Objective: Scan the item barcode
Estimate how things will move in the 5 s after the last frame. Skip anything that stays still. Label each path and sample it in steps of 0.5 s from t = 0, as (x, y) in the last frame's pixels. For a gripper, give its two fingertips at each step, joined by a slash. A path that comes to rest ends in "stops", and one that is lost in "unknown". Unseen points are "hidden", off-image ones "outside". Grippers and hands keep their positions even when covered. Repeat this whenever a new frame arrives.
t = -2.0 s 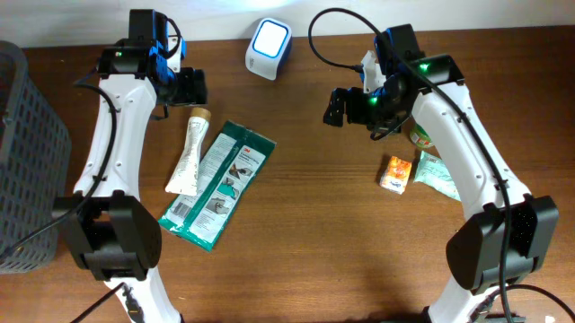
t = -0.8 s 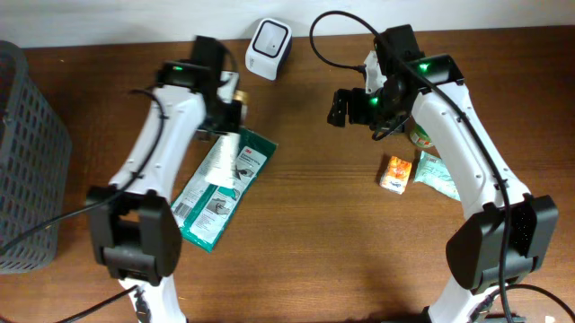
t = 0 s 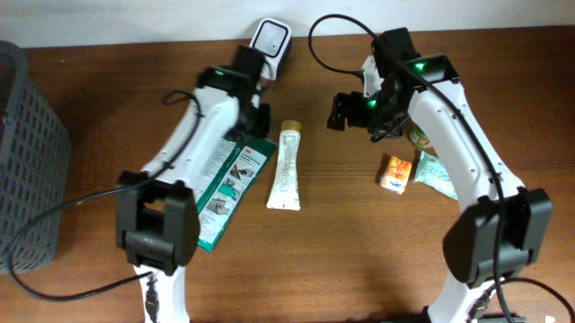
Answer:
white tube with gold cap: (287, 167) (287, 167) (287, 167) (285, 168) (286, 193) (287, 201) (289, 205) (292, 153) (295, 87) (297, 46) (296, 46)
robot's left gripper: (244, 135)/(262, 133) (158, 116)/(181, 108) (143, 120)/(167, 109) (148, 126)/(170, 116) (140, 127)/(177, 112) stops
robot's right gripper: (329, 125)/(367, 131) (278, 178)/(311, 177) (272, 182)/(292, 183) (281, 183)/(281, 183) (287, 174)/(287, 174) (280, 205)/(303, 190) (289, 219)/(294, 213) (281, 168)/(281, 168) (269, 104)/(269, 104) (292, 28)/(293, 28) (298, 41)/(298, 41)

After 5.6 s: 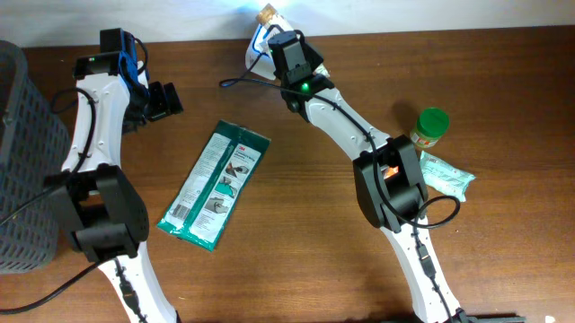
white tube with gold cap: (296, 45) (308, 71) (359, 150) (389, 170) stops
green 3M gloves packet: (214, 185) (214, 185) (214, 185) (214, 185) (214, 185) (214, 185) (222, 194) (230, 203) (236, 210) (234, 203) (232, 196)
robot's left gripper: (139, 127)/(178, 112) (139, 127)/(178, 111) (139, 127)/(178, 111) (139, 127)/(178, 112) (163, 134)/(171, 131) (184, 165)/(184, 165) (234, 176)/(234, 176) (182, 115)/(182, 115) (172, 117)/(172, 117) (198, 151)/(198, 151) (211, 161)/(211, 161)
robot's right gripper: (300, 50)/(300, 50) (311, 75)/(312, 75) (363, 160)/(363, 160) (367, 163)/(393, 164) (326, 148)/(355, 146) (312, 150)/(346, 145) (309, 144)/(343, 143) (267, 194)/(284, 192) (271, 211)/(271, 211) (259, 169)/(260, 170) (264, 180)/(268, 180)

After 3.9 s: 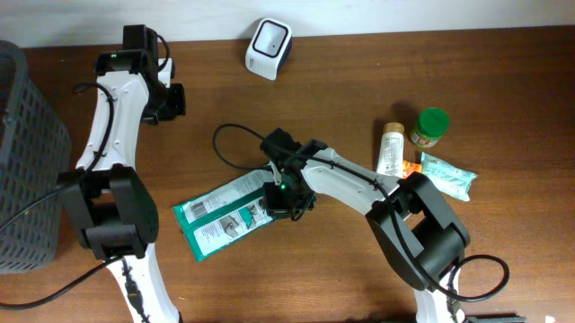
green 3M gloves packet: (236, 211) (234, 204) (232, 197) (231, 192) (230, 190) (241, 184) (284, 141) (300, 70) (302, 22) (292, 8) (279, 6)
robot's left gripper: (172, 116)/(172, 116) (188, 146)/(188, 146) (216, 160)/(216, 160) (206, 173)/(206, 173) (214, 178)/(214, 178) (223, 179)/(223, 179) (200, 146)/(201, 146) (163, 150)/(201, 147) stops
robot's right gripper: (274, 217)/(274, 217) (255, 173)/(255, 173) (261, 175)/(265, 175) (261, 187)/(273, 189) (234, 190)/(245, 192) (247, 182)/(247, 182) (294, 136)/(294, 136) (315, 73)/(315, 73) (294, 0)/outside (278, 14)/(278, 14) (273, 12)/(273, 12)

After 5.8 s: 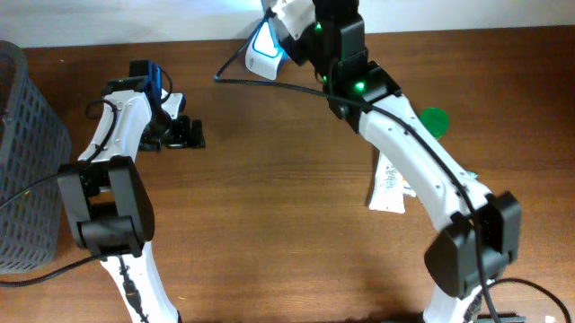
green 3M gloves packet: hidden (382, 151) (390, 170) (384, 170) stops
robot's left gripper: (163, 149)/(201, 146) (163, 149)/(201, 146) (163, 149)/(201, 146) (163, 149)/(201, 146) (163, 149)/(201, 146) (163, 149)/(201, 146) (163, 149)/(201, 146) (163, 149)/(201, 146) (163, 149)/(201, 146) (111, 103)/(165, 103) (110, 168)/(167, 166)
robot's right gripper: (291, 9)/(291, 9) (377, 146)/(377, 146) (394, 162)/(433, 153) (418, 137)/(474, 130) (454, 164)/(521, 159) (445, 140)/(504, 143) (407, 189)/(453, 186) (402, 194)/(446, 192) stops

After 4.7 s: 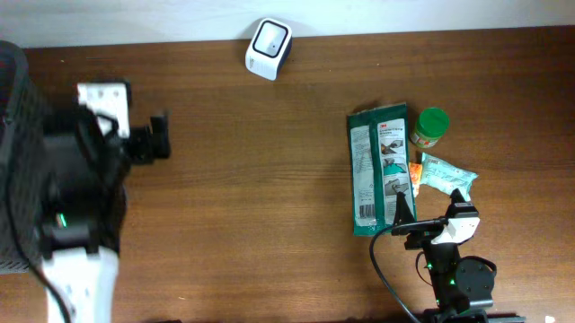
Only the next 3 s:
robot's left gripper: (102, 116)/(158, 114) (126, 192)/(180, 191) (137, 206)/(187, 206) stops

